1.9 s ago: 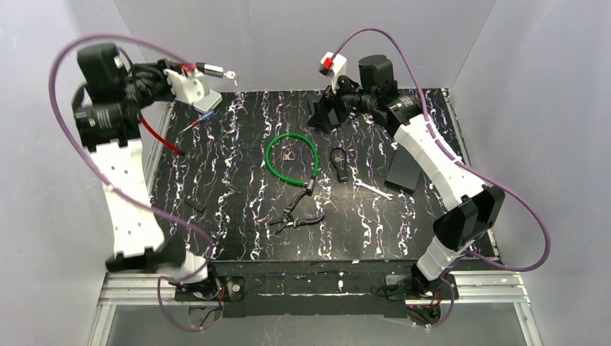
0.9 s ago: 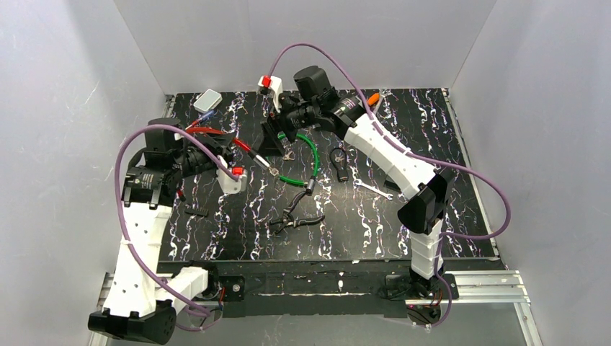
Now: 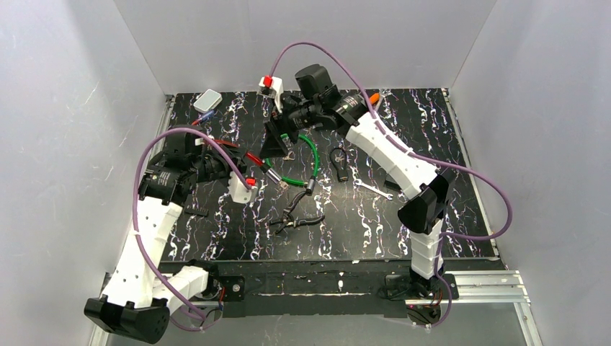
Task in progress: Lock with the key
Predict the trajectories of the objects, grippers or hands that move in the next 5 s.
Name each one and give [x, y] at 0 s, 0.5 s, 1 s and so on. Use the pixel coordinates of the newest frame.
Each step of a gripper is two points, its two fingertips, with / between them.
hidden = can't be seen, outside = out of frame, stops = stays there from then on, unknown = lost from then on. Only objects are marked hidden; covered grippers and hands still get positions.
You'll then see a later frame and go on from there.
red cable lock: [221, 168] [221, 170] [221, 177] [226, 177] [230, 166] [228, 152] [229, 159] [240, 172] [246, 180] [247, 180] [248, 169]
small silver key: [284, 185] [287, 182] [294, 182] [301, 181] [305, 181] hidden hidden hidden hidden hidden hidden
robot's left gripper: [246, 151]/[246, 153] [248, 151]/[248, 153] [232, 132]/[234, 162] [208, 145]/[218, 170] [210, 145]/[211, 147] [198, 130]/[201, 131] [204, 135]/[206, 134] [223, 145]/[225, 145] [231, 146]/[233, 146] [232, 147]/[234, 147] [232, 144]/[237, 144]
robot's right gripper: [258, 156]/[264, 138] [256, 165]/[260, 154] [264, 164]/[264, 164] [272, 164]/[272, 164] [278, 151]/[281, 143] [288, 107]/[303, 79] [288, 123]/[296, 90] [269, 126]/[271, 105] [267, 126]/[267, 109] [269, 117]/[270, 108] [271, 108]/[272, 106]

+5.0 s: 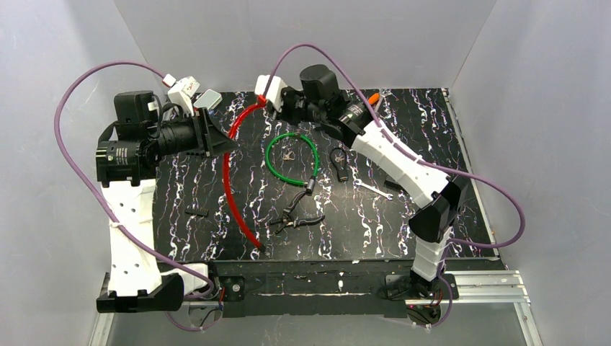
red cable lock: [248, 169] [258, 130] [277, 112] [309, 113] [322, 117] [320, 119] [318, 123] [317, 130] [313, 140] [314, 128] [317, 122]
small silver key: hidden [302, 118] [307, 118] [310, 122] [310, 126] [312, 128] [313, 130] hidden hidden [307, 171] [306, 173]
robot's left gripper: [232, 144]/[238, 144] [234, 155]/[250, 163] [232, 147]/[249, 170] [241, 147]/[255, 165] [278, 156]/[285, 176] [298, 156]/[303, 172] [315, 158]/[319, 175] [327, 174]/[327, 176] [311, 187]/[311, 190] [316, 153]/[317, 156] [320, 145]/[321, 149]
robot's right gripper: [271, 108]/[272, 106] [292, 85]/[293, 84] [298, 79]/[299, 78] [306, 79]/[307, 78] [306, 82]/[307, 81] [307, 85]/[308, 85] [307, 87]/[308, 87] [307, 91]/[308, 90] [310, 104]/[311, 105] [308, 127]/[309, 127] [309, 128]/[309, 128]

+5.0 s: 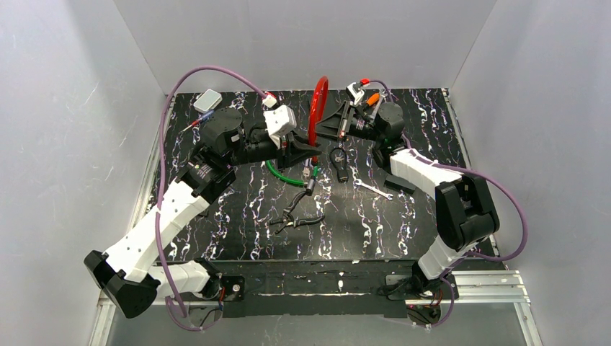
red cable lock: [317, 122] [317, 122] [317, 123] [318, 125] [316, 131] [317, 127] [318, 122] [325, 121] [350, 120] stops
small silver key: [306, 173] [308, 175] [309, 176] [309, 177] [307, 177] [305, 175] [303, 173] [306, 172] [315, 165] [320, 169] [324, 173]
robot's left gripper: [320, 145]/[321, 148] [318, 141]/[319, 144] [318, 143]/[320, 146] [320, 147]/[320, 150] [313, 154]/[313, 158] [313, 163]/[314, 167] [312, 140]/[313, 143] [308, 145]/[311, 150] [299, 146]/[308, 157] [310, 142]/[318, 154] [343, 137]/[349, 152]
robot's right gripper: [309, 128]/[309, 128] [309, 131]/[309, 132] [310, 133]/[310, 133] [310, 132]/[310, 133] [310, 133]/[309, 134] [310, 133]/[309, 134] [311, 134]/[311, 135] [315, 134]/[315, 135] [319, 130]/[319, 131] [328, 134]/[329, 135] [329, 140]/[330, 140]

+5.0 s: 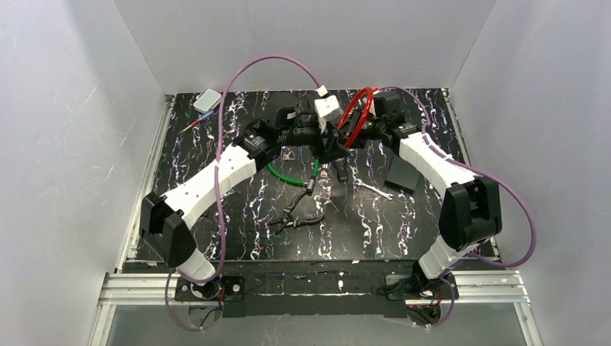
red cable lock: [352, 120] [344, 124] [335, 127] [331, 127] [334, 123] [336, 120] [336, 119] [335, 119] [334, 118] [338, 116] [327, 119]
robot's left gripper: [343, 137]/[349, 152] [335, 145]/[336, 147] [314, 150]/[315, 152] [312, 145]/[314, 146] [307, 147]/[312, 150] [302, 158]/[309, 165] [309, 165]/[315, 174] [313, 168]/[317, 172] [315, 170]/[316, 171] [317, 168]/[318, 168] [317, 174]/[318, 174]

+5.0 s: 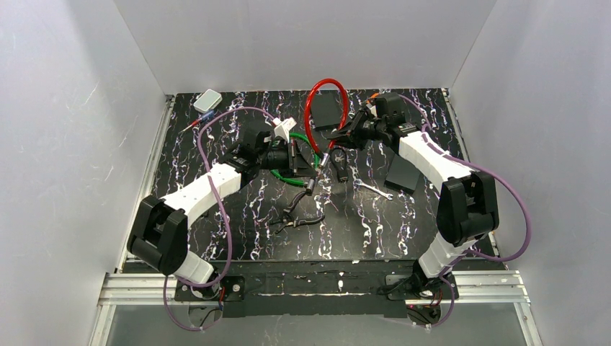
red cable lock: [327, 119] [340, 119] [335, 121] [331, 123] [328, 125] [329, 127] [329, 127] [329, 127] [325, 126] [321, 128] [320, 129]
robot's left gripper: [317, 174]/[317, 174] [308, 168]/[319, 168] [313, 144]/[326, 150] [321, 139]/[322, 140] [314, 144]/[316, 144] [307, 161]/[316, 161] [312, 174]/[319, 175] [313, 177]/[318, 178] [316, 178]/[316, 178] [312, 180]/[312, 180] [310, 184]/[311, 184]
robot's right gripper: [330, 139]/[330, 140] [331, 140]/[332, 141] [333, 144]/[334, 145] [332, 147]/[333, 148] stops

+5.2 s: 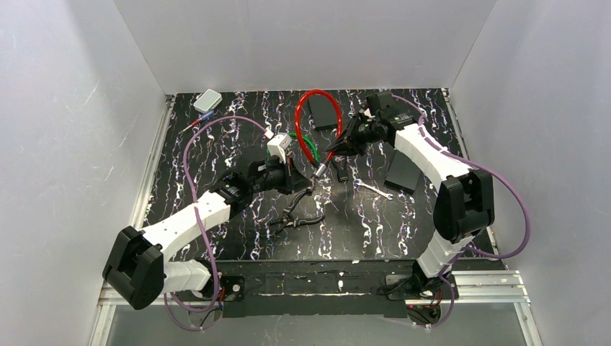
red cable lock: [319, 129] [342, 96] [339, 103] [336, 104] [334, 107] [333, 105] [341, 88] [332, 102] [272, 137] [234, 165] [234, 175]
small silver key: [314, 179] [326, 147] [326, 155] [323, 158] [322, 161] [319, 168] [310, 203] [276, 176] [217, 139] [194, 142] [196, 147]
robot's left gripper: [310, 185]/[311, 185] [306, 211]/[309, 212] [307, 169]/[320, 177] [313, 163]/[324, 169] [317, 164]/[324, 168] [321, 165]/[322, 165] [308, 204]/[309, 204] [280, 164]/[281, 164] [206, 131]/[207, 130] [186, 135]/[187, 134] [190, 143]/[191, 142]
robot's right gripper: [330, 150]/[331, 151] [348, 117]/[349, 118] [343, 126]/[344, 127] [339, 129]/[340, 131] [337, 130]/[338, 131] [336, 131]/[337, 132] [345, 110]/[346, 111] [339, 115]/[341, 116] [275, 152]/[277, 152] [257, 174]/[258, 174] [248, 177]/[258, 180]

